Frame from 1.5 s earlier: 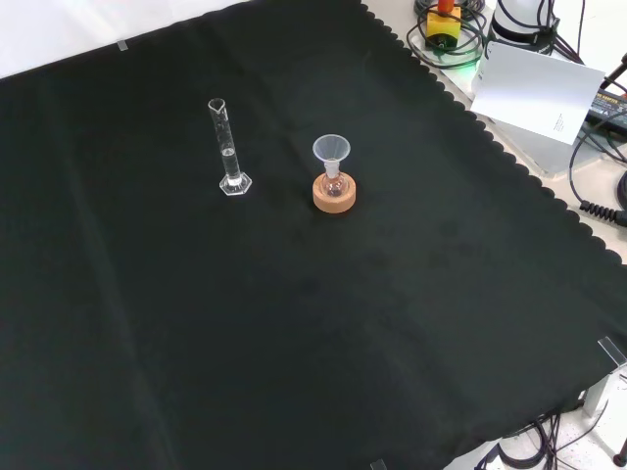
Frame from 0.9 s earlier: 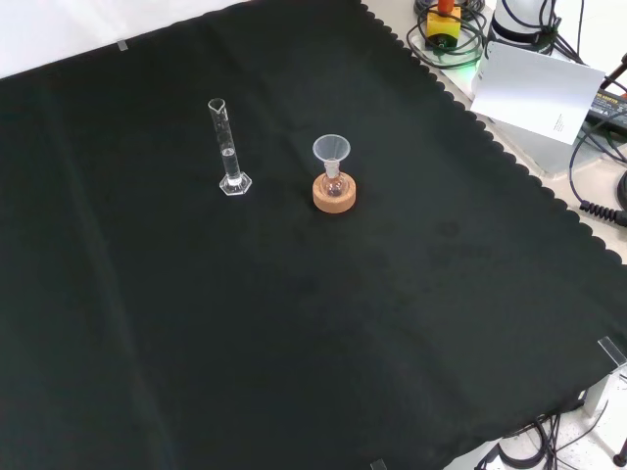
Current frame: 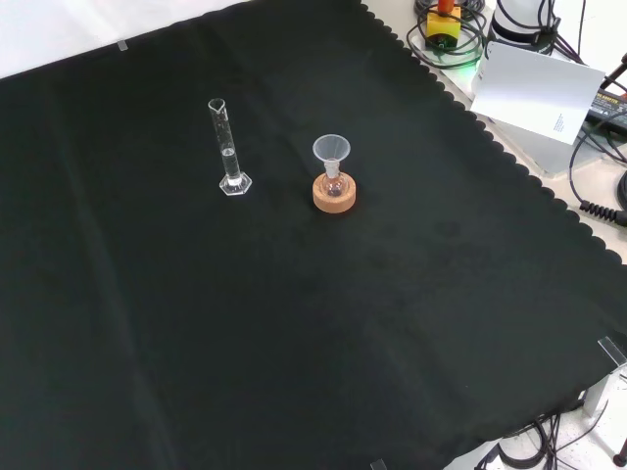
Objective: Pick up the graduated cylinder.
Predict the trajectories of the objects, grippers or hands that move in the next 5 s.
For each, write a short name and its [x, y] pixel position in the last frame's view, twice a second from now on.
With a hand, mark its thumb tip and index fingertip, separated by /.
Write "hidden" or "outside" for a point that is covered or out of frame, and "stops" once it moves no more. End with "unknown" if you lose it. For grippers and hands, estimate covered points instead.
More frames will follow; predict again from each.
white five-fingered robot hand: outside outside outside [237, 54]/[178, 35] [229, 32]/[169, 10] [231, 40]/[173, 21] [240, 70]/[185, 55] [247, 95]/[194, 86] [245, 105]/[192, 98] [243, 114]/[189, 109] [245, 122]/[191, 120]

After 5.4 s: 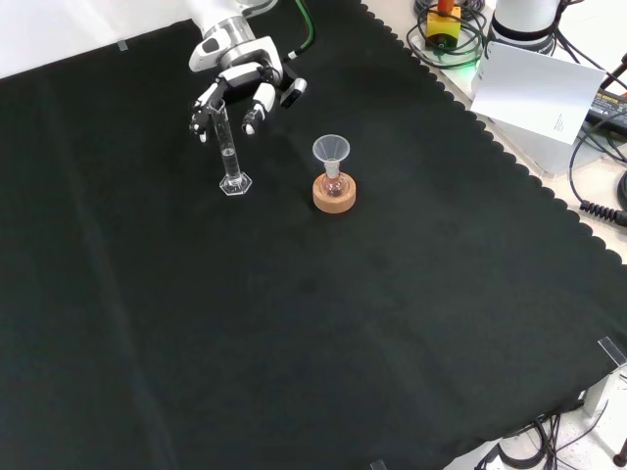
glass graduated cylinder: [227, 150] [227, 150] [227, 150] [227, 150] [227, 150] [226, 149] [226, 149] [226, 147] [230, 139] [237, 127] [243, 114]
white five-fingered robot hand: [250, 129]/[195, 129] [247, 137]/[193, 136] [245, 143]/[192, 142] [244, 146]/[193, 146] [243, 148]/[194, 148] [241, 150]/[198, 151] [239, 153]/[202, 154] [237, 153]/[208, 155] [240, 145]/[215, 146] [247, 132]/[223, 134] [254, 120]/[230, 122]

